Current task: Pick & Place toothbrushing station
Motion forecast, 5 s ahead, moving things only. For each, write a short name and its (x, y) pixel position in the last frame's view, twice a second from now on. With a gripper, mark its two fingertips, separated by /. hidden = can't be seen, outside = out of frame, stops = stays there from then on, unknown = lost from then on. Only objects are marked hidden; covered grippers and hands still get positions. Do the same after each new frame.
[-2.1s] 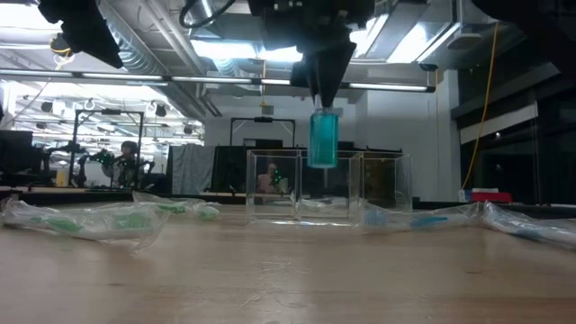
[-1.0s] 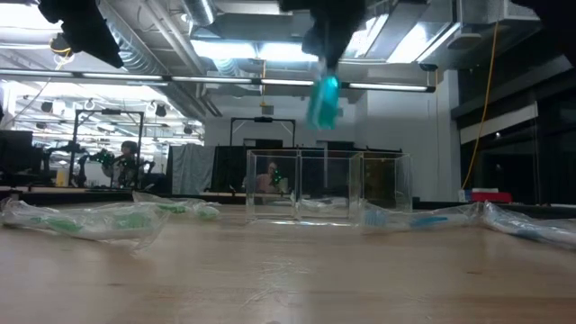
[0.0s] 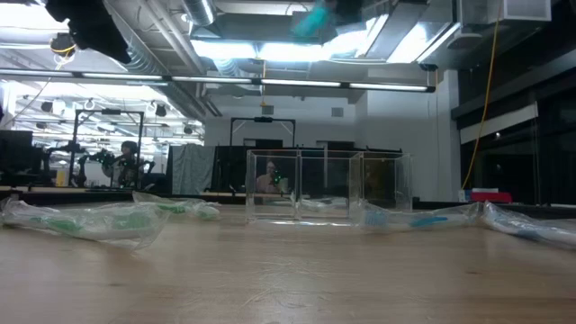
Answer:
blue mouthwash bottle: (318, 16) (324, 50) (331, 83) (336, 110) (335, 110) (333, 111) (332, 136) (331, 162) (328, 174) (325, 176) (324, 178)
robot's left gripper: (130, 63)/(127, 50) (132, 63)/(129, 51) (130, 63)/(128, 50) (131, 63)/(128, 51) (130, 64)/(128, 50) (130, 65)/(129, 52) (131, 65)/(129, 52) (135, 64)/(133, 54) (135, 66)/(133, 56) (137, 71)/(135, 63) (138, 71)/(136, 63)
robot's right gripper: (328, 1)/(327, 11) (345, 40)/(343, 49) (349, 79)/(345, 87) (344, 82)/(342, 90) (335, 56)/(333, 65) (336, 85)/(332, 93) (325, 112)/(322, 118) (327, 135)/(324, 139) (328, 147)/(326, 151) (327, 147)/(325, 152) (327, 153)/(325, 157)

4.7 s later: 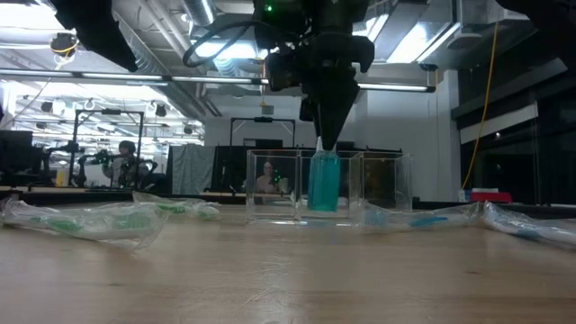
robot's left gripper: (137, 71)/(135, 63) (139, 71)/(136, 63) (139, 71)/(137, 63) (139, 71)/(136, 63) (139, 71)/(136, 63) (97, 69)/(91, 47) outside outside outside outside outside
robot's right gripper: (327, 151)/(325, 155) (327, 154)/(325, 158) (327, 157)/(325, 161) (330, 156)/(328, 164) (334, 134)/(335, 141) (347, 35)/(349, 54) outside outside outside outside outside

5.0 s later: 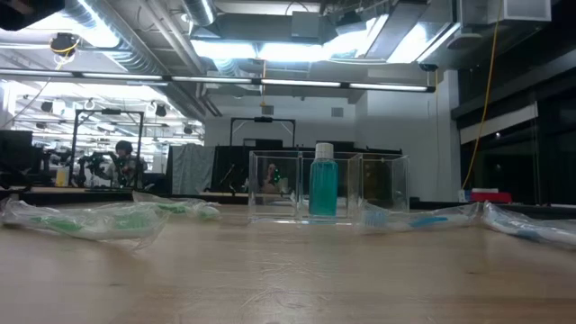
blue mouthwash bottle: hidden hidden hidden hidden hidden hidden hidden (176, 112) (262, 87) (298, 89) (314, 108)
robot's left gripper: outside outside outside outside outside outside outside (149, 94)/(137, 87) (268, 70)/(271, 62) (304, 84)/(309, 78) (320, 90)/(327, 84)

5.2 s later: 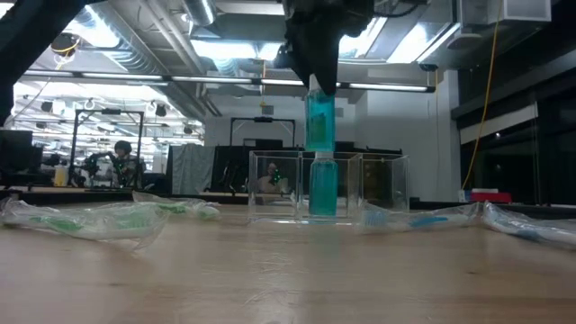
blue mouthwash bottle: (320, 115) (321, 126) (322, 137) (323, 148) (323, 149) (324, 151) (324, 152) (323, 153) (317, 162) (319, 170) (321, 177)
robot's left gripper: (322, 100)/(328, 94) (328, 108)/(334, 103) (327, 127)/(333, 123) (327, 132)/(334, 128) (327, 132)/(334, 128) (325, 135)/(332, 132) (327, 137)/(335, 134) (320, 138)/(327, 136) (326, 137)/(335, 134) (325, 155)/(333, 153) (322, 161)/(330, 160)

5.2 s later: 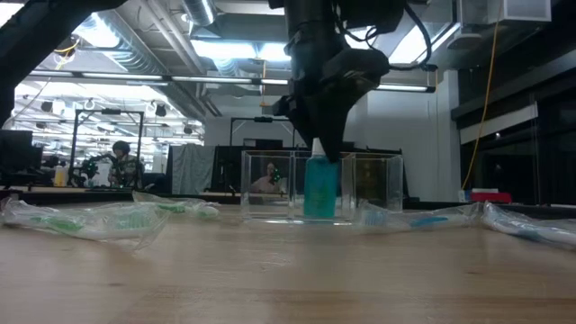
robot's left gripper: (324, 163)/(332, 161) (321, 159)/(333, 155) (326, 149)/(337, 145) (325, 114)/(333, 110) (300, 131)/(300, 131) (294, 149)/(294, 149) (303, 146)/(303, 146) (303, 146)/(303, 146) (223, 109)/(223, 109) (144, 99)/(137, 88) (115, 130)/(82, 119)

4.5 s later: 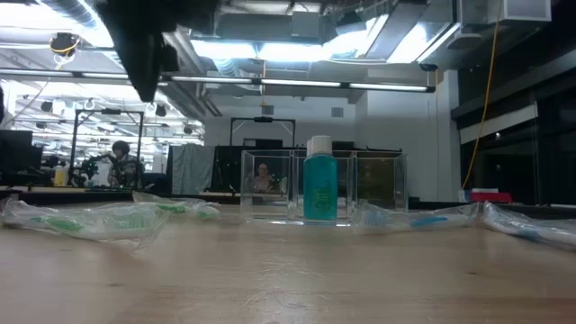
wrapped green toothbrush: (85, 222) (85, 222) (85, 222) (87, 220) (88, 218) (167, 113) (255, 8) (282, 6) (277, 24) (266, 63) (273, 101)
robot's left gripper: (144, 99)/(137, 88) (115, 130)/(82, 119) (128, 181)/(82, 174) (110, 226)/(69, 227) (107, 228)/(107, 228) (226, 81)/(226, 81) outside outside outside (274, 36)/(274, 35) (284, 70)/(285, 70)

